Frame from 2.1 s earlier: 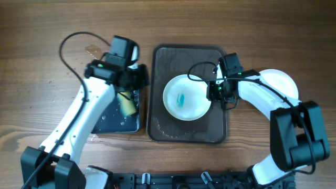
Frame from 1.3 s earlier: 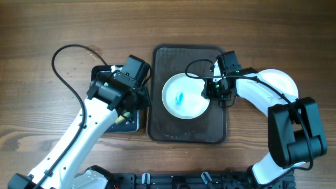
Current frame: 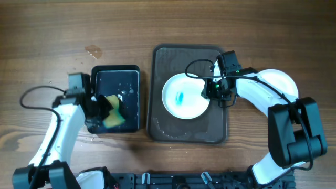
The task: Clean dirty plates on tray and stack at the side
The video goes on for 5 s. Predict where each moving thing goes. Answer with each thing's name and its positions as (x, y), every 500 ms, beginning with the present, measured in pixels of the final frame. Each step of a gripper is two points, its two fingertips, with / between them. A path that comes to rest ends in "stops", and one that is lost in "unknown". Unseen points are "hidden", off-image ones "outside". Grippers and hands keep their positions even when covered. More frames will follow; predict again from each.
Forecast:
green and yellow sponge: (112, 111) (102, 120) (108, 117) (115, 114) (115, 111) (117, 103) (117, 100) (121, 103) (112, 99) (97, 95) (89, 95)
small black water tub: (115, 99) (115, 99) (115, 99) (115, 99) (115, 99) (115, 99) (115, 99) (115, 98) (109, 96) (104, 96) (100, 97)
robot's left gripper: (107, 114)/(107, 114) (99, 112)/(99, 112) (96, 111)/(96, 111) (129, 106)/(129, 106) (122, 120)/(122, 120) (110, 115)/(110, 115) (104, 98)/(104, 98) (118, 110)/(118, 110) (101, 100)/(101, 100) (87, 93)/(87, 93) (80, 95)/(84, 92)

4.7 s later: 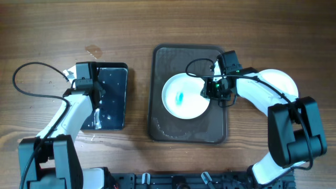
green and yellow sponge: (89, 94) (89, 95) (88, 95) (91, 98) (96, 96) (94, 96) (95, 99) (99, 100) (111, 94) (110, 96) (108, 99)
small black water tub: (102, 96) (98, 97) (94, 98) stops
robot's left gripper: (85, 93)/(88, 91) (74, 98)/(79, 94) (79, 93)/(79, 93) (81, 96)/(92, 89) (87, 96)/(89, 96) (80, 97)/(90, 93) (85, 102)/(89, 101) (104, 92)/(104, 92) (96, 85)/(96, 85) (116, 88)/(116, 88) (106, 94)/(106, 94)

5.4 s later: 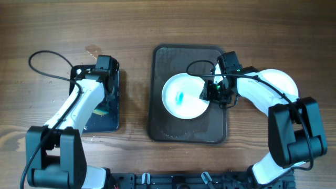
green and yellow sponge: (102, 104) (98, 105) (93, 106) (108, 81) (146, 86) (178, 97) (177, 94) (191, 96) (154, 92) (96, 92) (98, 105)
robot's left gripper: (93, 102)/(93, 102) (89, 99)/(101, 93) (93, 104)/(94, 103) (100, 84)/(100, 84) (179, 87)/(180, 87) (172, 96)/(172, 95) (186, 89)/(186, 89) (193, 100)/(193, 100) (164, 89)/(164, 89) (95, 89)/(95, 89) (87, 100)/(100, 90)
robot's right gripper: (201, 98)/(210, 101) (201, 98)/(210, 101) (201, 99)/(210, 101) (201, 98)/(210, 99) (204, 99)/(204, 99) (204, 98)/(204, 98) (205, 98)/(205, 98) (204, 98)/(204, 98) (203, 99)/(204, 99) (203, 97)/(203, 97) (206, 97)/(206, 97)

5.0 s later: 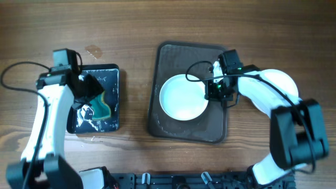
white plate: (184, 97) (154, 79) (95, 63) (66, 53) (71, 49) (160, 40) (260, 48) (275, 90) stops
robot's left gripper: (87, 100)/(100, 90) (49, 103)/(69, 79) (34, 121)/(50, 93) stops
robot's right gripper: (206, 97)/(206, 97) (192, 75)/(192, 75) (111, 51)/(111, 51) (93, 45)/(94, 45) (92, 44)/(92, 43) (151, 34)/(151, 34) (296, 77)/(296, 77) (285, 97)/(291, 109) (250, 104)/(267, 117) (238, 93)/(265, 89) (235, 98)/(260, 95)

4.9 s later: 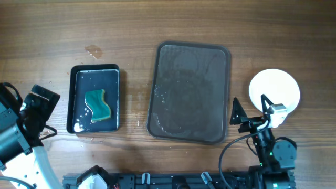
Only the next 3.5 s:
robot's left gripper: (35, 121)/(50, 93) (35, 121)/(50, 93) (51, 91)/(75, 72) (81, 99)/(106, 95) (91, 102)/(115, 98) stops

